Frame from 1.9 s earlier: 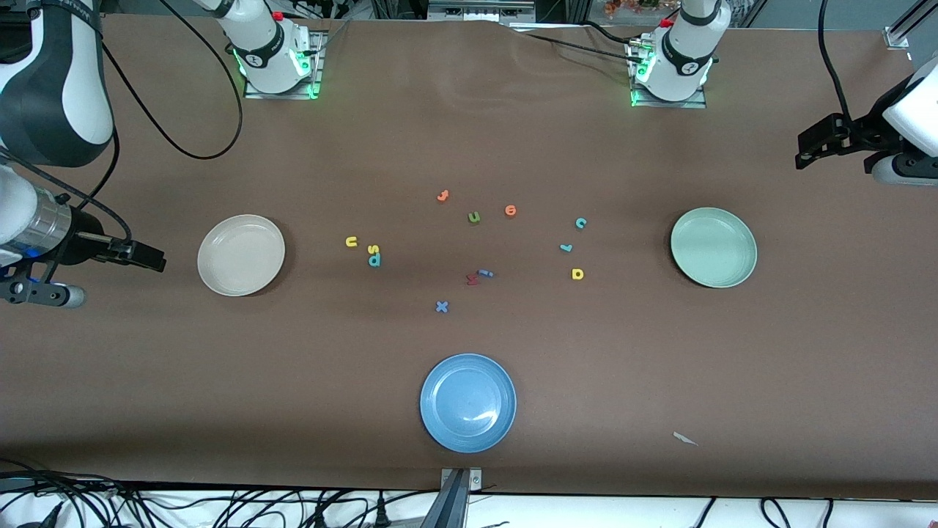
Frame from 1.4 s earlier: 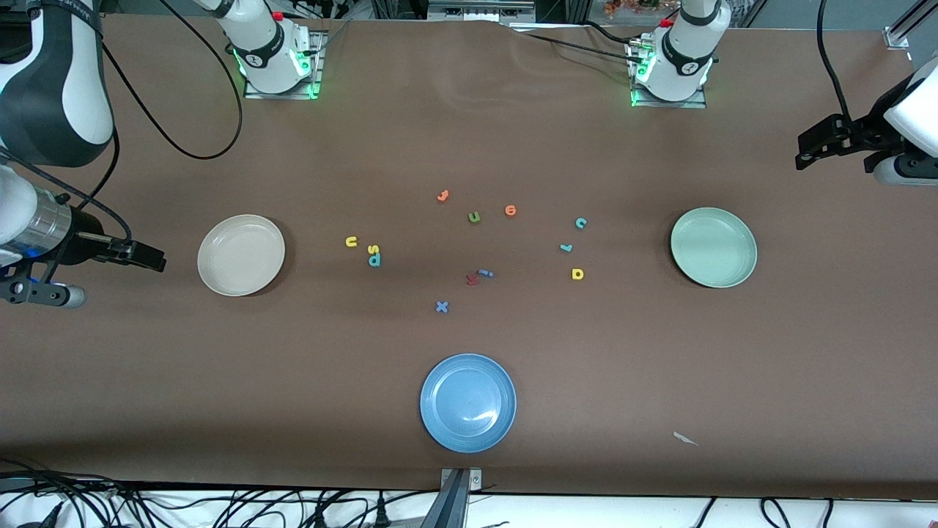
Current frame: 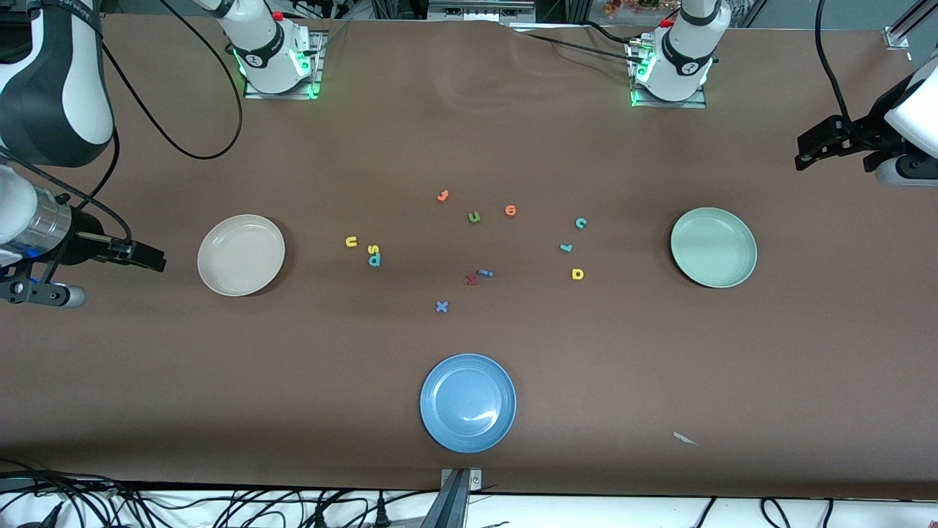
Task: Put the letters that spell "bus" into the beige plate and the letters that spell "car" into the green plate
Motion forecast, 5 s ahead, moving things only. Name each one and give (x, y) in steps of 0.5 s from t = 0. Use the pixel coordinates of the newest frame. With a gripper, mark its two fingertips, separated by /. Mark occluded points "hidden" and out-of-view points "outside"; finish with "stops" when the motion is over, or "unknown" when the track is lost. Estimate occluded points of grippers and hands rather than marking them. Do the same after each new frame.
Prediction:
robot's left gripper: (799, 162)/(861, 163) (798, 162)/(860, 163) (795, 162)/(857, 163) (796, 163)/(858, 163) (773, 189)/(830, 190) (724, 201)/(776, 205) (669, 222)/(714, 229) (628, 225)/(668, 232) (592, 226)/(630, 235) (577, 218)/(613, 227) (565, 212)/(599, 222)
robot's right gripper: (110, 258)/(162, 267) (124, 257)/(175, 267) (216, 254)/(265, 264) (302, 261)/(346, 265) (320, 258)/(359, 260) (326, 244)/(361, 243) (335, 246)/(363, 244) (337, 245)/(361, 244) (345, 245)/(356, 245) (338, 244)/(349, 244) (256, 249)/(268, 250)

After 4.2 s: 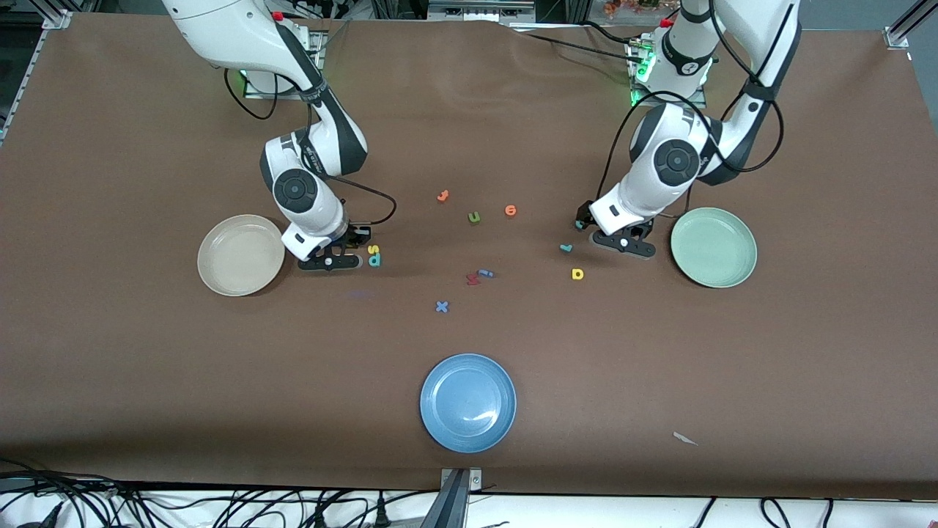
robot's left gripper: (584, 224)/(621, 233) (568, 213)/(603, 222) (566, 214)/(594, 222) (571, 216)/(588, 221) (574, 218)/(583, 220) (632, 235)/(642, 238) (696, 236)/(706, 239) (692, 233)/(713, 239) (666, 235)/(689, 242) (586, 244)/(612, 250) (545, 250)/(571, 255)
robot's right gripper: (345, 245)/(356, 245) (304, 244)/(316, 244) (226, 254)/(238, 255) (211, 262)/(223, 263) (214, 263)/(252, 265) (301, 262)/(341, 266) (355, 269)/(390, 271) (358, 266)/(387, 267) (362, 266)/(384, 268) stops

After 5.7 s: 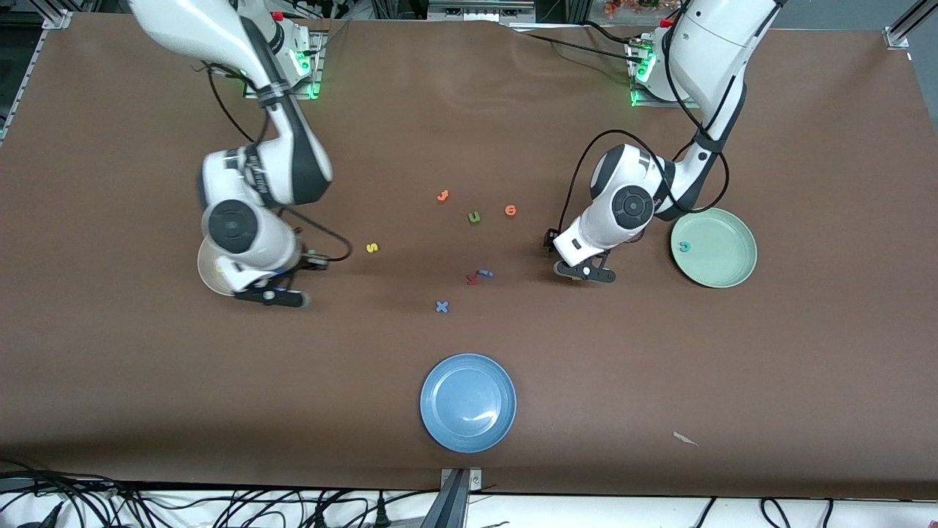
robot's left gripper: (550, 246)/(577, 251) (553, 243)/(577, 247) (556, 242)/(567, 245) (559, 242)/(570, 245) (623, 252)/(636, 254) (690, 235)/(702, 239) (686, 230)/(715, 239) (631, 246)/(658, 256) (579, 261)/(606, 269) (566, 267)/(592, 273) (562, 266)/(587, 272)
robot's right gripper: (300, 264)/(311, 266) (225, 271)/(237, 272) (230, 267)/(249, 267) (218, 267)/(259, 270) (260, 255)/(302, 264) (328, 244)/(365, 256) (348, 241)/(383, 250) (355, 246)/(387, 251) (363, 248)/(381, 251) (367, 249)/(378, 250) (339, 248)/(350, 250)

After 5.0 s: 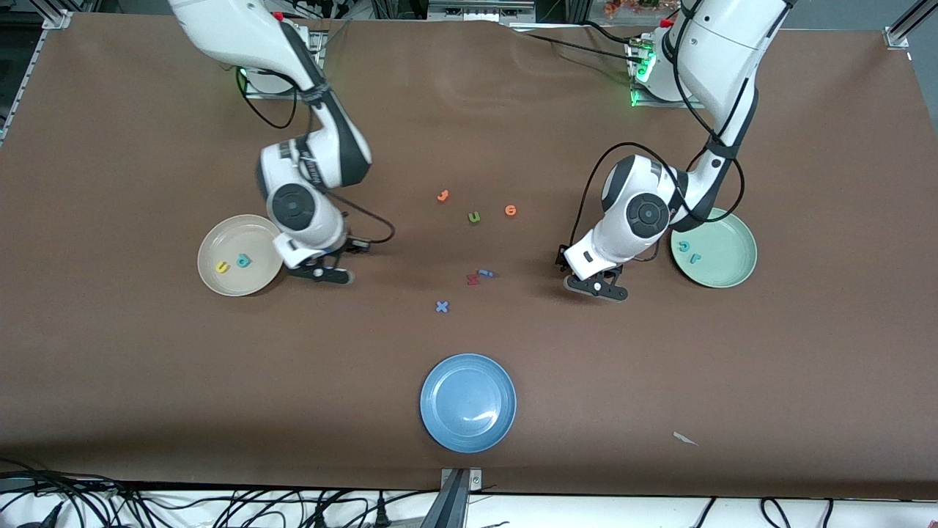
robot's left gripper: (562, 266)/(587, 272) (564, 266)/(585, 271) (569, 269)/(579, 272) (634, 271)/(645, 274) (709, 239)/(721, 242) (713, 232)/(739, 239) (722, 225)/(765, 238) (764, 192)/(819, 206) (829, 129)/(898, 143) (813, 144)/(874, 153) (813, 142)/(875, 150)
robot's right gripper: (341, 248)/(353, 250) (251, 253)/(264, 254) (237, 251)/(256, 253) (201, 252)/(244, 255) (148, 251)/(200, 255) (144, 253)/(198, 255) (120, 252)/(175, 253) (98, 253)/(151, 254) (96, 244)/(151, 247) stops

